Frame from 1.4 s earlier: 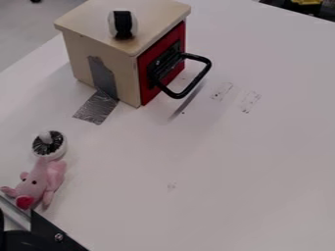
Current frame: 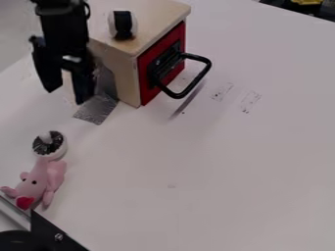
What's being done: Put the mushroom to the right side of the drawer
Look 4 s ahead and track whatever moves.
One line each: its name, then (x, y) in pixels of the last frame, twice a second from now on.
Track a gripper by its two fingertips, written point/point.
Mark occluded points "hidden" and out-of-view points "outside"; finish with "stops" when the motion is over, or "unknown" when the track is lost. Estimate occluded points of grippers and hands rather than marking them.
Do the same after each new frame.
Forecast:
black and white mushroom: (49, 145) (49, 145) (49, 145) (48, 138) (53, 132) (158, 88) (240, 58) (263, 63) (269, 59)
black robot gripper: (54, 89)/(84, 101) (42, 126)/(69, 143) (31, 140)/(58, 159) (37, 140)/(59, 153) (42, 134)/(66, 147) (143, 93)/(174, 106) (225, 62)/(255, 73) (249, 67)/(275, 75) (254, 63)/(281, 72)

